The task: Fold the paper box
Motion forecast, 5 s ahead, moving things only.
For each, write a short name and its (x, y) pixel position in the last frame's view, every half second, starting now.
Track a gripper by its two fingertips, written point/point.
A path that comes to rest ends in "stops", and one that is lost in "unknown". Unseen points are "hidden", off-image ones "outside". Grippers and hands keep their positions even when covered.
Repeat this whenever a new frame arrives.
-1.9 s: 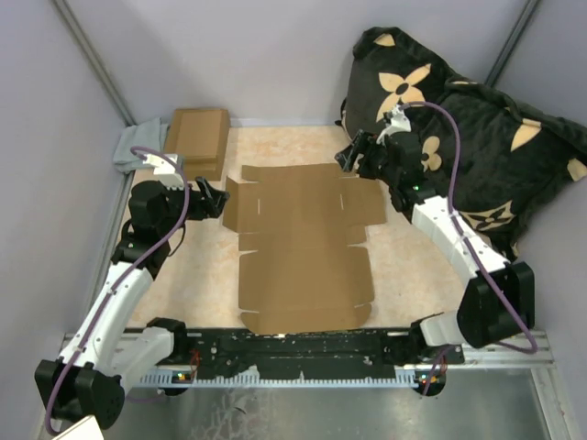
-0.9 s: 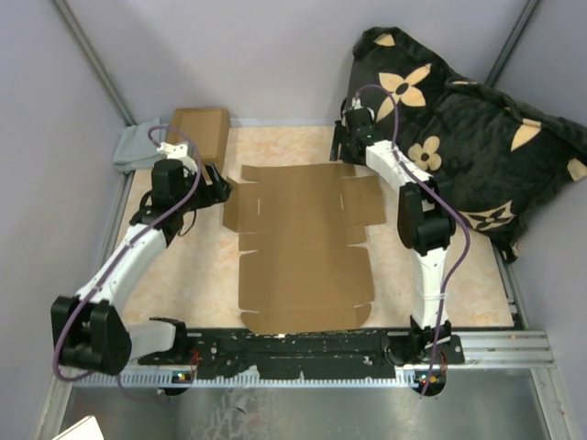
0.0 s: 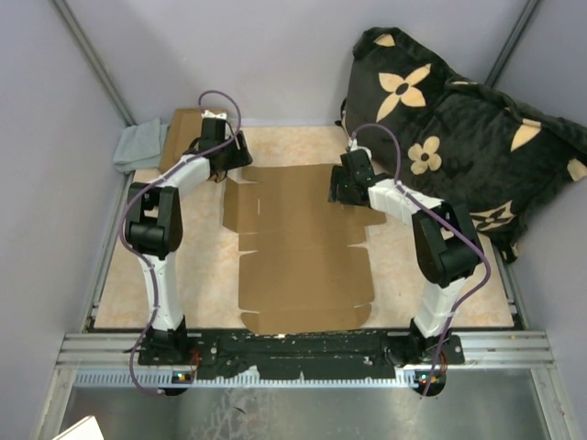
unfolded brown cardboard box: (303, 245) (303, 245) (303, 245) (305, 260) (304, 268) (297, 280) stops
robot's left gripper: (233, 164)/(250, 160) (238, 171)/(255, 168) (249, 174)/(256, 173) (253, 184)/(253, 184) (248, 187)/(248, 187) (246, 196)/(246, 196) stops
robot's right gripper: (332, 198)/(351, 200) (332, 203)/(350, 205) (332, 207)/(350, 209) (331, 205)/(352, 208) (341, 170)/(363, 175) (335, 182)/(360, 186) (331, 198)/(351, 203) (336, 200)/(347, 202) (333, 183)/(343, 185) (332, 186)/(347, 189) (339, 199)/(359, 204)

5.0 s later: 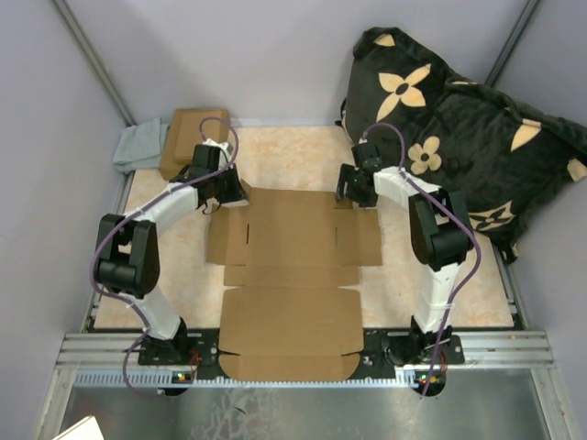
unfolded brown cardboard box: (293, 281) (290, 275) (290, 273) (292, 270) (300, 260) stops
robot's left gripper: (246, 196)/(246, 196) (245, 190)/(245, 190) (242, 187)/(242, 187) (245, 187)/(245, 187) (251, 182)/(251, 182) (254, 186)/(257, 185) (257, 181)/(262, 180) (264, 180)/(268, 179) (267, 184)/(275, 181) (262, 184)/(271, 181) (228, 197)/(247, 189)
robot's right gripper: (339, 200)/(359, 204) (331, 198)/(353, 203) (332, 186)/(352, 189) (337, 188)/(339, 188) (337, 178)/(338, 178) (327, 181)/(338, 181) (321, 176)/(334, 177) (313, 183)/(326, 183) (312, 182)/(325, 183) (312, 182)/(326, 182) (334, 183)/(358, 185)

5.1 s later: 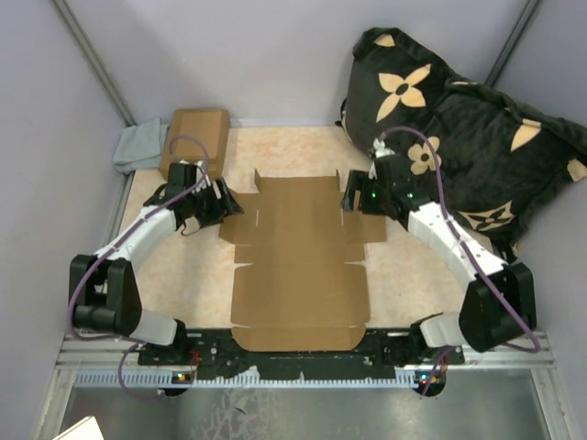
robot's left gripper: (224, 219)/(242, 210) (227, 238)/(244, 229) (228, 246)/(244, 238) (234, 251)/(250, 244) (237, 246)/(252, 239) (250, 243)/(263, 237) (266, 240)/(279, 235) (273, 245)/(286, 240) (268, 241)/(282, 236) (246, 186)/(263, 181) (234, 173)/(249, 168)
robot's right gripper: (342, 203)/(367, 206) (347, 240)/(371, 244) (345, 245)/(367, 249) (343, 244)/(364, 248) (340, 245)/(361, 248) (337, 246)/(357, 249) (326, 240)/(346, 242) (315, 243)/(335, 244) (319, 238)/(340, 239) (337, 194)/(361, 195) (340, 197)/(364, 197)

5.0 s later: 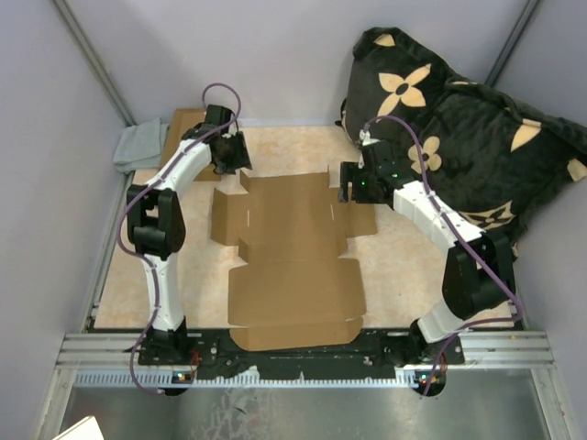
unfolded brown cardboard box: (293, 258) (293, 258) (293, 256) (292, 242) (292, 242) (290, 242) (292, 243) (298, 246) (294, 247) (305, 234) (305, 233)
robot's left gripper: (235, 172)/(249, 168) (241, 180)/(248, 178) (241, 178)/(241, 178) (237, 160)/(237, 160) (236, 167)/(236, 167) (236, 168)/(236, 168) (236, 167)/(236, 167) (219, 161)/(238, 170) (219, 171)/(234, 176) (229, 180)/(241, 183) (232, 192)/(242, 194)
robot's right gripper: (340, 198)/(363, 198) (339, 199)/(362, 199) (339, 197)/(363, 197) (340, 180)/(364, 178) (346, 165)/(365, 163) (347, 164)/(358, 163) (351, 170)/(351, 170) (344, 176)/(344, 176) (345, 177)/(345, 177) (347, 163)/(347, 163) (349, 164)/(349, 164)

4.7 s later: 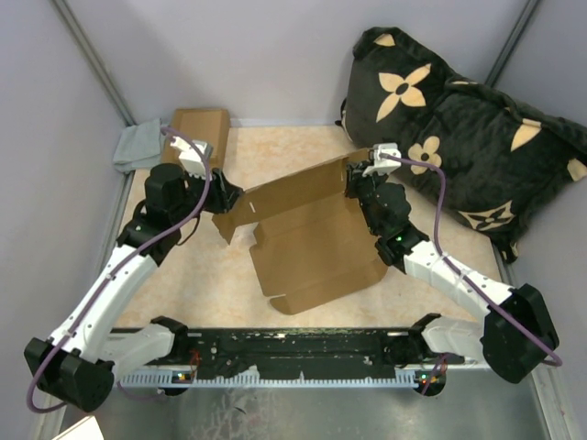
unfolded brown cardboard box: (307, 230) (303, 236) (303, 236) (295, 240) (287, 242) (284, 244) (282, 246) (280, 245) (282, 249) stops
robot's left gripper: (231, 187)/(241, 189) (234, 195)/(243, 197) (239, 200)/(247, 201) (241, 200)/(242, 200) (235, 181)/(235, 181) (228, 195)/(228, 195) (224, 196)/(224, 196) stops
robot's right gripper: (349, 162)/(349, 162) (347, 169)/(347, 169) (345, 167)/(345, 167) (345, 169)/(345, 169) (341, 176)/(341, 176) (327, 183)/(347, 180) (377, 163)/(397, 164) (359, 179)/(380, 178) (384, 161)/(402, 163) (372, 172)/(388, 172) (356, 190)/(369, 188)

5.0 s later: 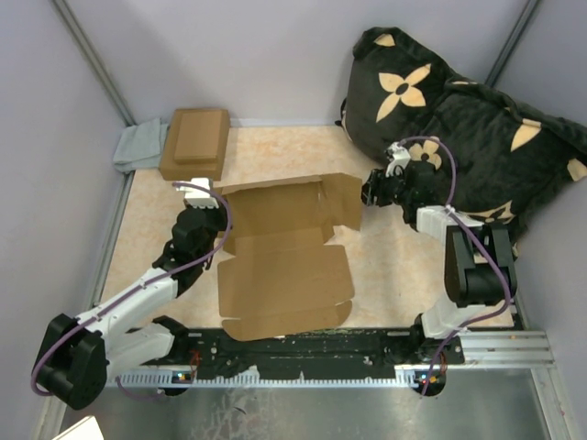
unfolded brown cardboard box: (281, 253) (279, 257) (280, 267) (280, 271) (283, 269) (283, 269) (283, 269) (283, 270) stops
robot's left gripper: (225, 200)/(225, 200) (226, 202)/(226, 202) (226, 214)/(226, 214) (230, 217)/(230, 217) stops
robot's right gripper: (355, 192)/(367, 189) (330, 209)/(340, 201) (327, 224)/(340, 215) (321, 230)/(334, 218) (316, 231)/(332, 223) (315, 235)/(335, 223) (314, 235)/(333, 222) (311, 241)/(331, 223) (309, 246)/(331, 226) (310, 246)/(332, 226) (326, 233)/(353, 215)

